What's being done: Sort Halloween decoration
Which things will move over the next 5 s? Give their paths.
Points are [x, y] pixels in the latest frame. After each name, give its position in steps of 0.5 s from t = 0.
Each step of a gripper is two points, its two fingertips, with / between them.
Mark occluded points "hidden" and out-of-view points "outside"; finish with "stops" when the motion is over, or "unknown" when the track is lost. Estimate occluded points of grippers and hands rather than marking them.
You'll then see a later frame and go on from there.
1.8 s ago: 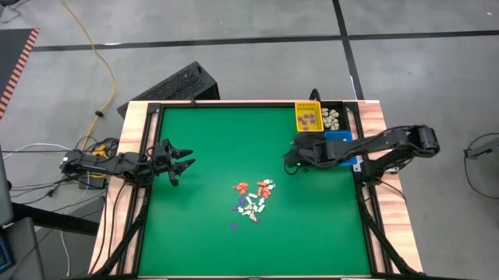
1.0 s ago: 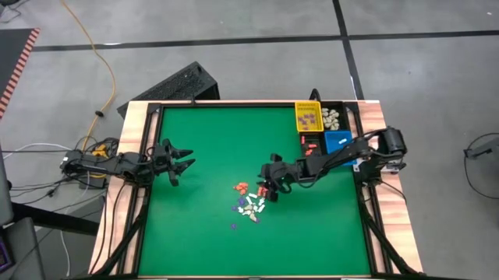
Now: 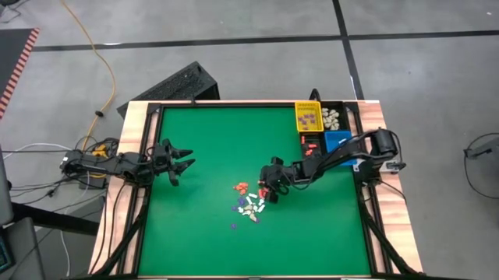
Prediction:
orange decoration piece: [260, 184] [262, 158] hidden hidden hidden hidden hidden hidden hidden hidden hidden
robot's right gripper: [260, 183]/[261, 181] [262, 160]/[263, 158] [304, 142]/[306, 141] [308, 143]/[310, 142] [272, 162]/[274, 160] [254, 185]/[257, 180] [242, 200]/[242, 191] [236, 212]/[235, 204] [232, 215]/[229, 207] [231, 211]/[229, 204] [221, 206]/[220, 200]

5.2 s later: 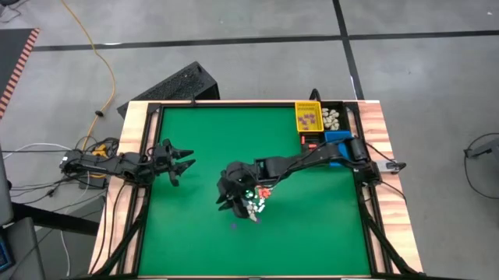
robot's right gripper: [219, 211]/[217, 204] [219, 204]/[215, 197] [227, 191]/[224, 184] [275, 197]/[273, 192] [275, 190]/[275, 184] [260, 228]/[259, 223] [258, 239]/[257, 234] [258, 229]/[258, 223] [261, 228]/[262, 222] [260, 229]/[262, 218] [257, 227]/[258, 216]

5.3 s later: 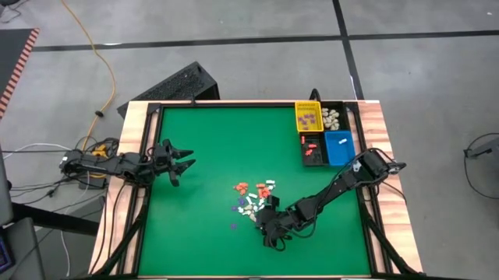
robot's right gripper: [255, 229]/[257, 218] [257, 227]/[258, 221] [260, 225]/[260, 225] [278, 187]/[278, 187] [307, 122]/[307, 121] [303, 110]/[305, 109] [293, 118]/[299, 114] [245, 176]/[245, 168] [233, 195]/[234, 188] [222, 191]/[223, 184] [222, 208]/[222, 201]

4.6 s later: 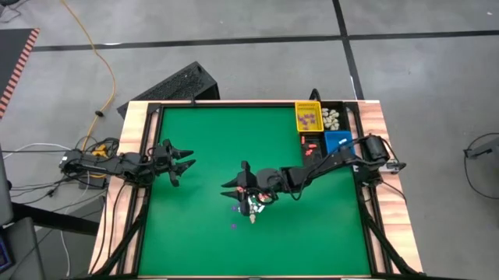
robot's right gripper: [222, 193]/[222, 186] [220, 212]/[220, 204] [219, 216]/[219, 204] [227, 214]/[226, 203] [231, 214]/[231, 204] [232, 213]/[232, 203] [233, 210]/[233, 206] [228, 198]/[228, 197] [284, 134]/[284, 134] [309, 115]/[310, 115] [303, 119]/[308, 117]

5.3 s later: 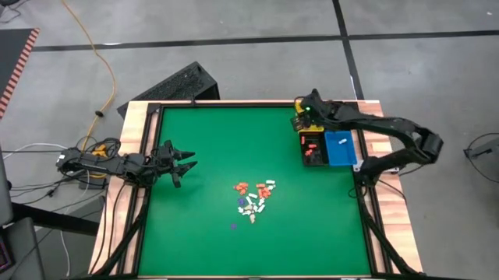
robot's right gripper: [299, 115]/[307, 112] [271, 151]/[275, 144] [240, 206]/[240, 197] [241, 204]/[241, 195] [242, 204]/[243, 196] [245, 205]/[245, 197] [245, 201]/[245, 200] [245, 201]/[245, 201] [257, 183]/[257, 183] [275, 176]/[275, 175] [279, 178]/[280, 178]

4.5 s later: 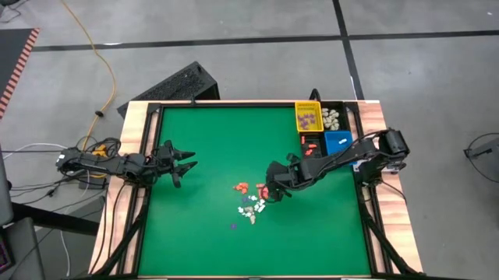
robot's right gripper: [275, 176]/[275, 175] [279, 178]/[280, 178] [279, 182]/[281, 178] [277, 180]/[279, 175] [276, 175]/[280, 167] [275, 173]/[278, 169] [276, 171]/[276, 171] [288, 141]/[288, 141] [309, 117]/[310, 116] [305, 118]/[313, 115] [305, 115]/[312, 112]

